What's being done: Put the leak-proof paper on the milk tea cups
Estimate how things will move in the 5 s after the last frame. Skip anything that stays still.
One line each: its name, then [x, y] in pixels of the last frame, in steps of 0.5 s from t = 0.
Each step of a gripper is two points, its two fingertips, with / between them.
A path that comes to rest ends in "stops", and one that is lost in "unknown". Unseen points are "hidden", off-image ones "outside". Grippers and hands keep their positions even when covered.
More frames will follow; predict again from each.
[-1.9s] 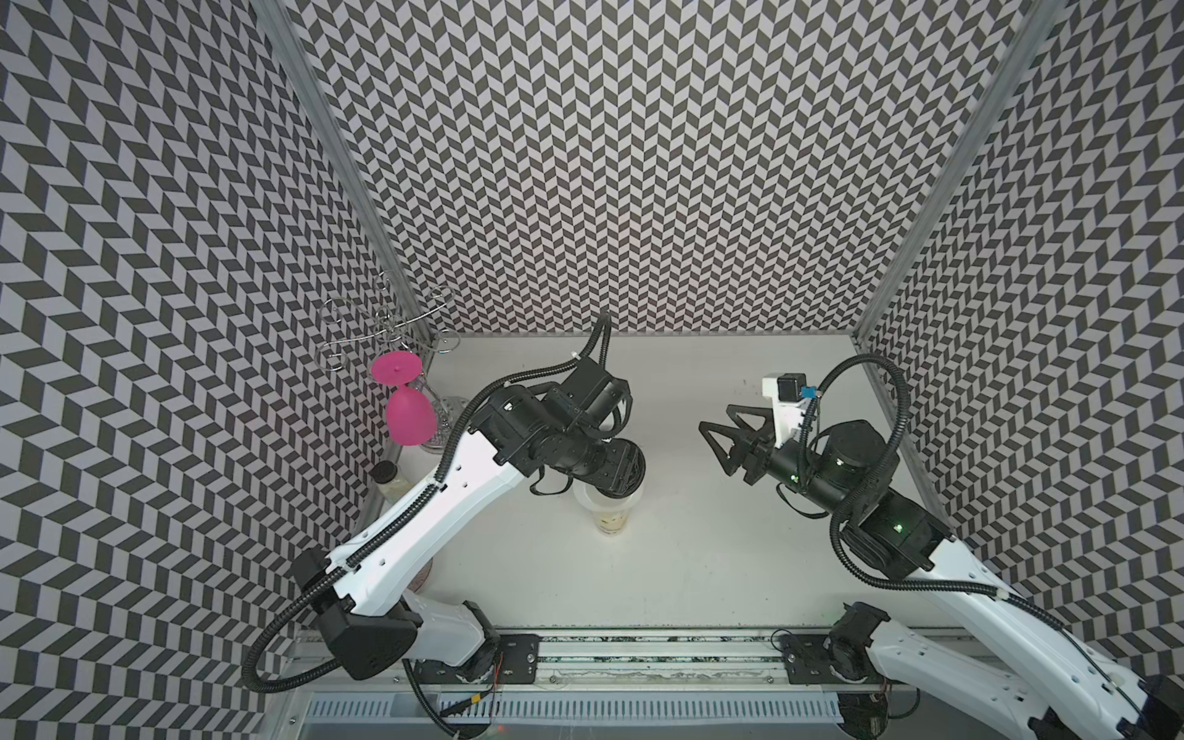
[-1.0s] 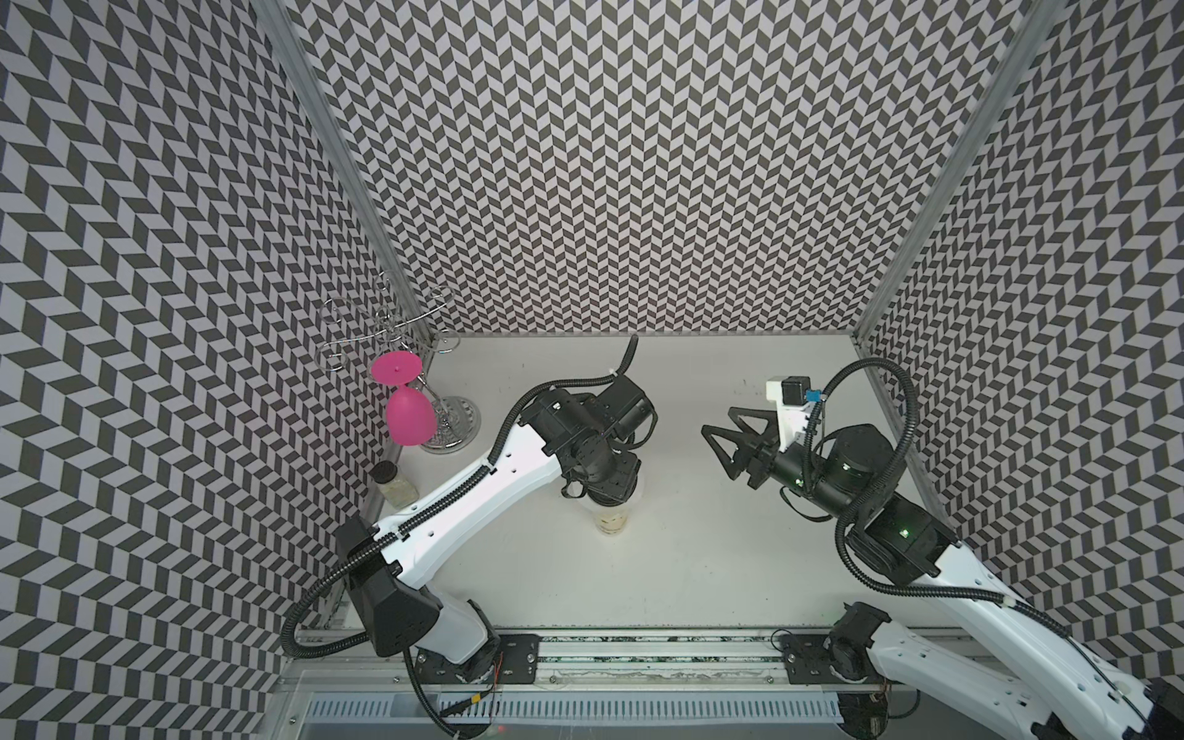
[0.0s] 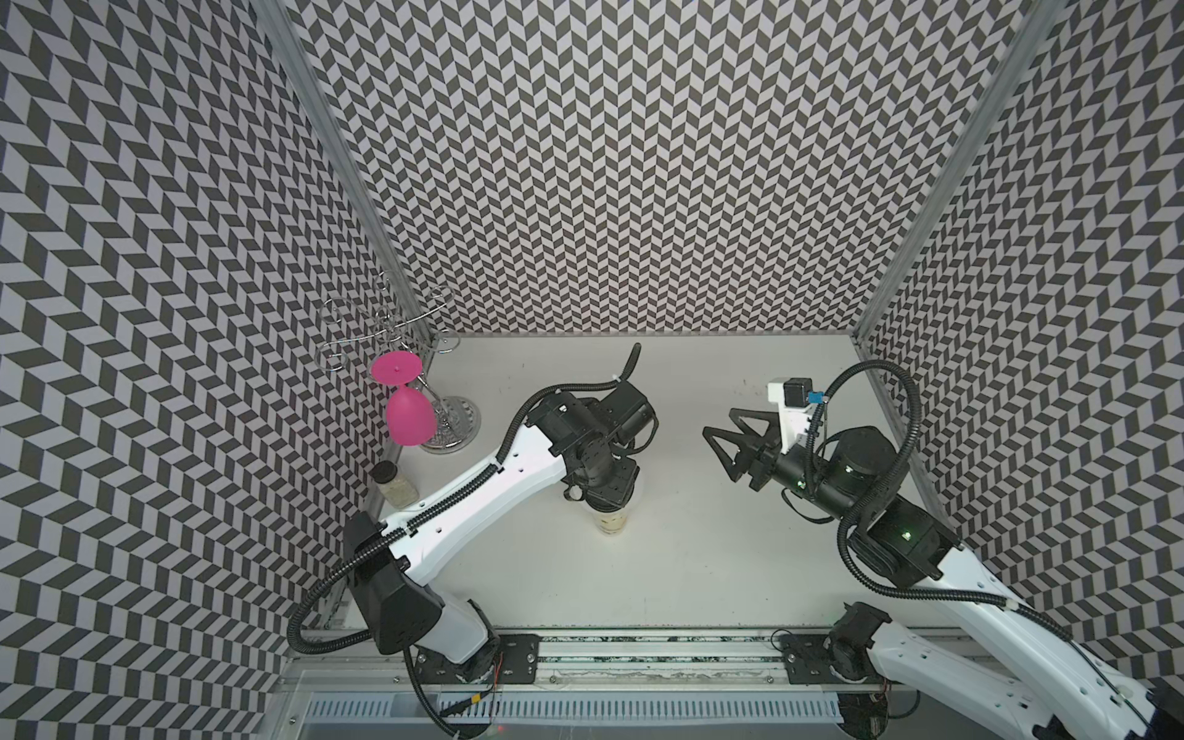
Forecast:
robot's left gripper: [591, 478]/[622, 492] [589, 478]/[625, 494] [583, 471]/[633, 494] [571, 427]/[622, 436] [525, 481]/[552, 463] [553, 493]/[568, 476] [562, 496]/[573, 482] [566, 492]/[575, 481] [577, 488]/[582, 481] stops
robot's right gripper: [705, 430]/[729, 413] [706, 431]/[730, 415] [707, 432]/[731, 415] [695, 445]/[717, 424] [636, 501]/[656, 462] [615, 508]/[639, 466] [612, 514]/[637, 468] [613, 509]/[640, 465] [614, 508]/[642, 463] stops

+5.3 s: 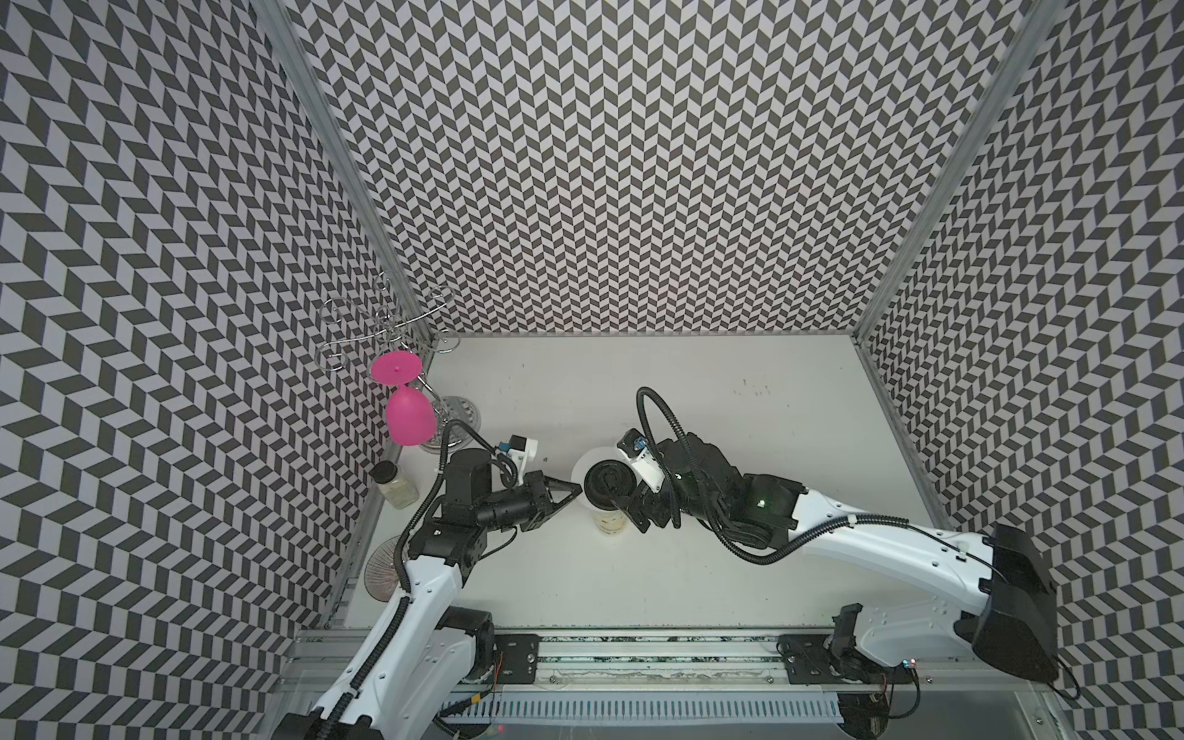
robot's right gripper: [611, 498]/[641, 455] [608, 491]/[641, 449] [627, 459]/[662, 439] [628, 491]/[658, 455] [623, 499]/[651, 460] [619, 499]/[647, 460] [617, 498]/[646, 459] [634, 490]/[665, 455] [633, 489]/[663, 461] [627, 486]/[658, 457] [641, 464]/[676, 445]

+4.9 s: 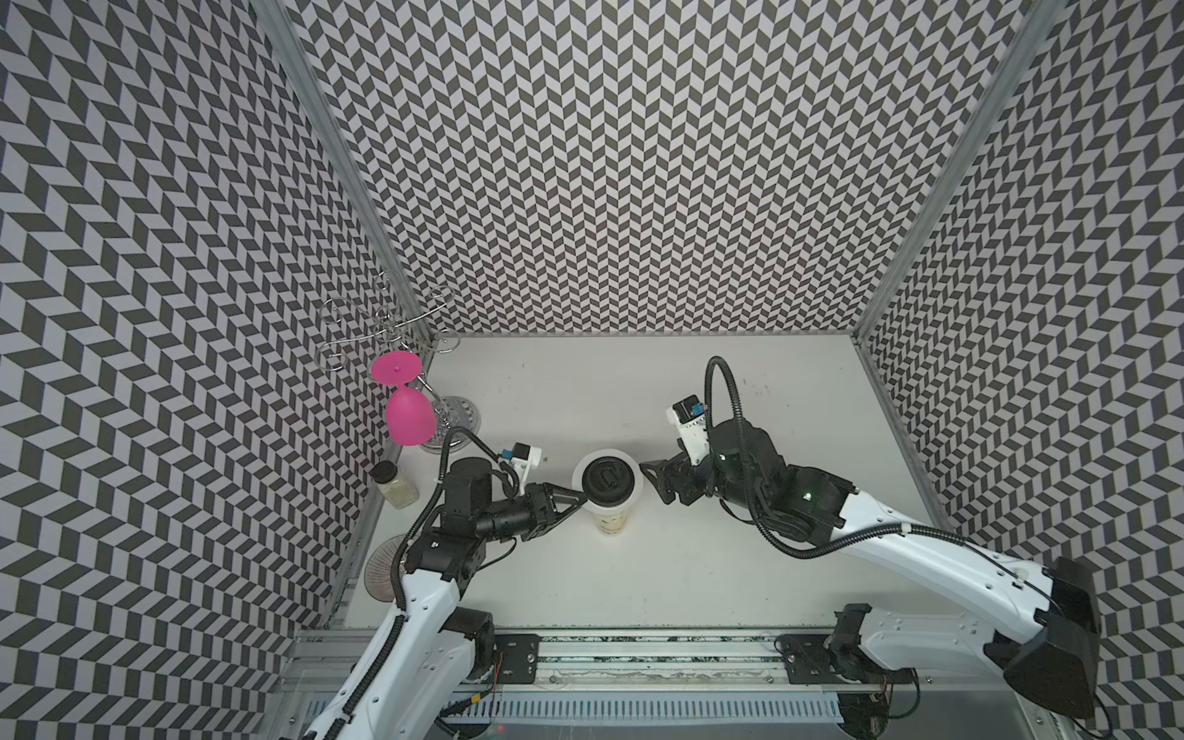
robot's left gripper: [580, 503]/[586, 497] [566, 480]/[575, 471] [572, 484]/[589, 468] [580, 487]/[599, 472] [580, 491]/[596, 480] stops
robot's right gripper: [640, 467]/[676, 445] [636, 446]/[666, 442] [630, 468]/[657, 467] [633, 467]/[659, 467] [633, 472]/[658, 472] [632, 479]/[654, 479] [630, 478]/[648, 478] [630, 479]/[645, 479] [629, 479]/[644, 479] [629, 471]/[648, 471] [616, 473]/[641, 473]

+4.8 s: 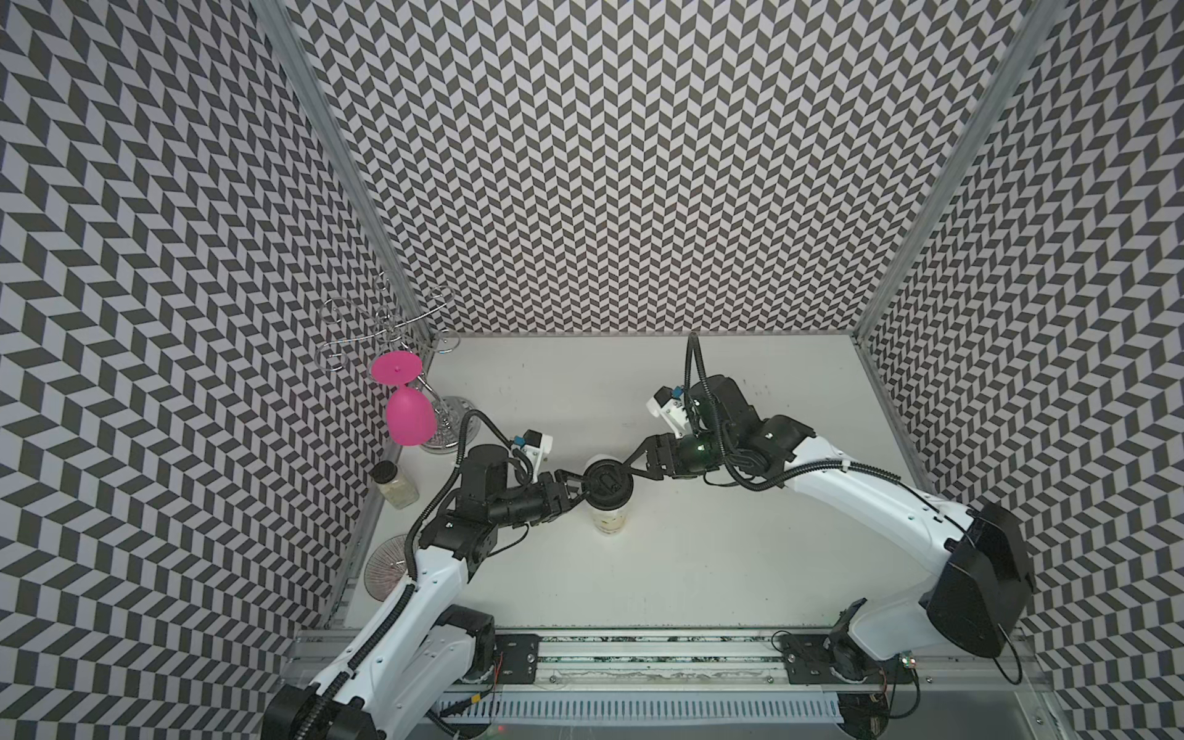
robot's left gripper: [584, 492]/[596, 485] [584, 492]/[596, 485] [584, 492]/[596, 485] [582, 492]/[597, 482] [564, 478]/[577, 468] [572, 493]/[583, 483] [575, 491]/[584, 484] [577, 491]/[586, 484] [569, 486]/[584, 476] [579, 485]/[595, 472] [583, 489]/[596, 478]
robot's right gripper: [624, 468]/[645, 468] [609, 480]/[634, 481] stops

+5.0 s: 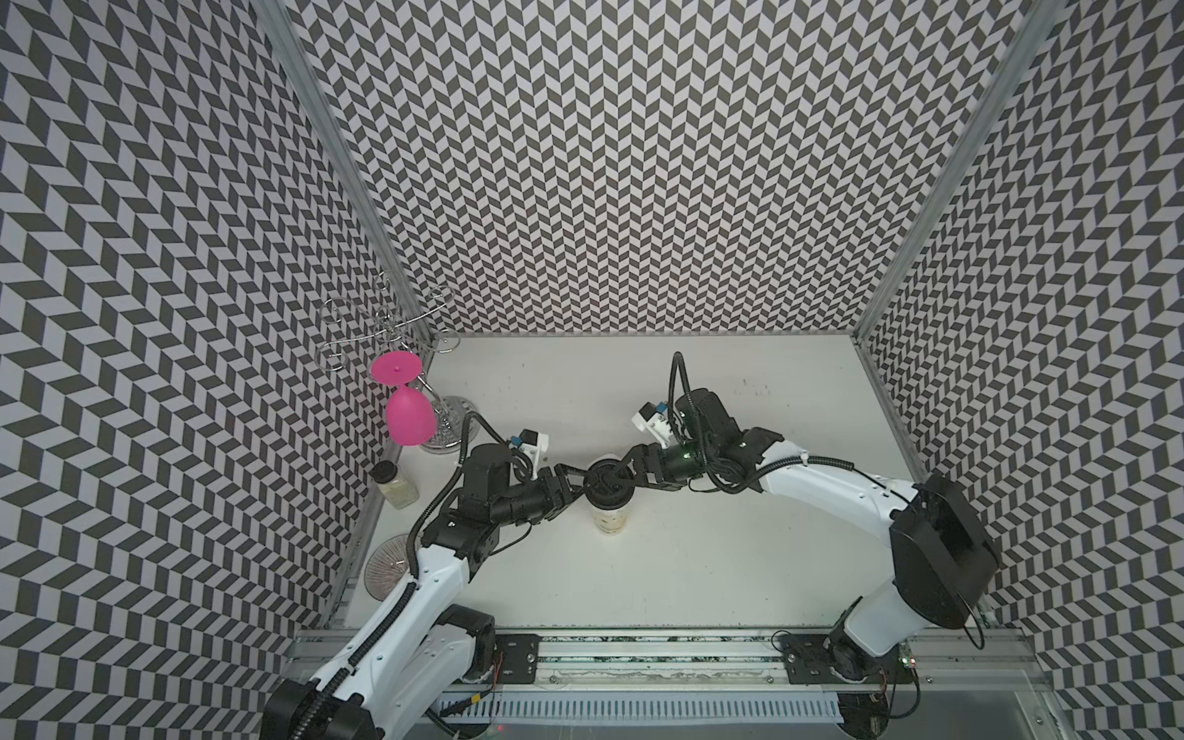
robot's right gripper: [609, 479]/[631, 482] [626, 486]/[652, 476] [621, 504]/[647, 489] [616, 502]/[642, 488] [615, 502]/[642, 490] [622, 485]/[648, 471] [616, 445]/[635, 440] [613, 456]/[627, 453] stops

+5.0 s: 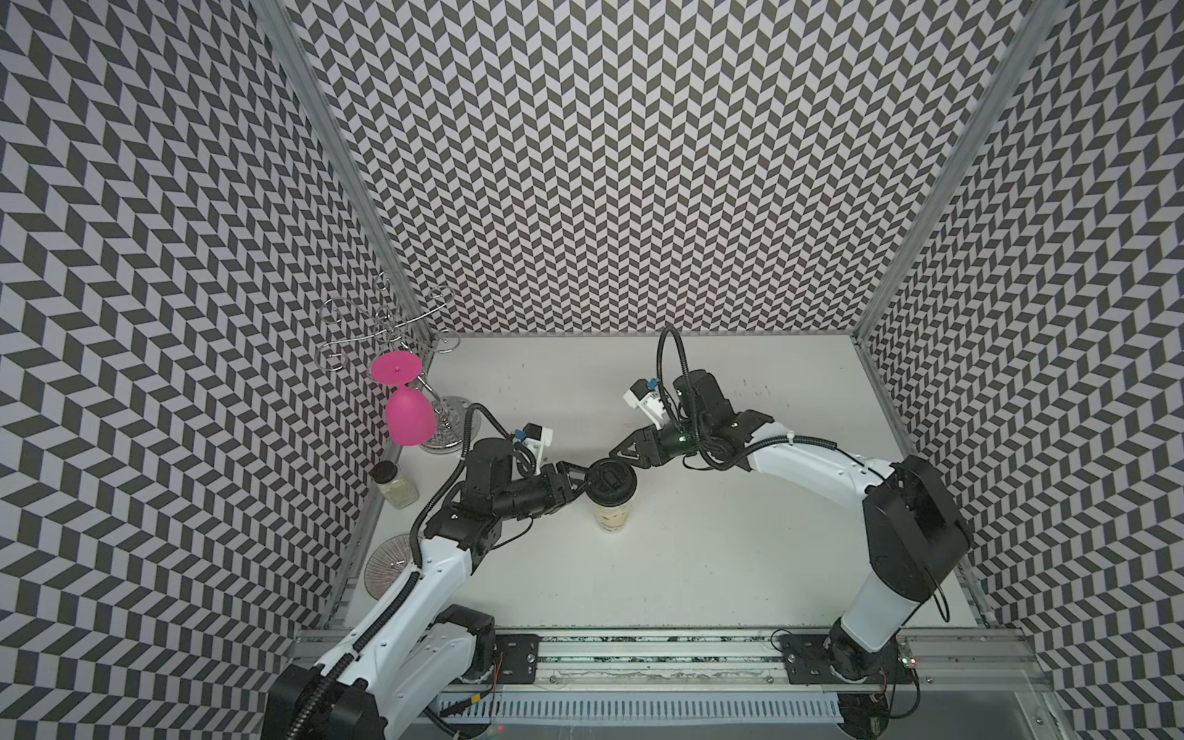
robot's left gripper: [585, 485]/[598, 477] [585, 485]/[598, 477] [585, 484]/[598, 477] [585, 484]/[598, 477] [585, 484]/[598, 477] [585, 484]/[598, 477] [585, 484]/[598, 477] [585, 484]/[597, 476] [584, 482]/[597, 474] [572, 475]/[593, 463] [499, 422]/[538, 419]
robot's right gripper: [613, 460]/[623, 456] [613, 456]/[627, 452] [616, 464]/[633, 462] [620, 470]/[630, 468] [621, 463]/[634, 462] [639, 487]/[651, 487] [633, 490]/[644, 491] [630, 491]/[639, 492] [629, 490]/[640, 490] [649, 456]/[661, 456] [759, 409]/[792, 413]

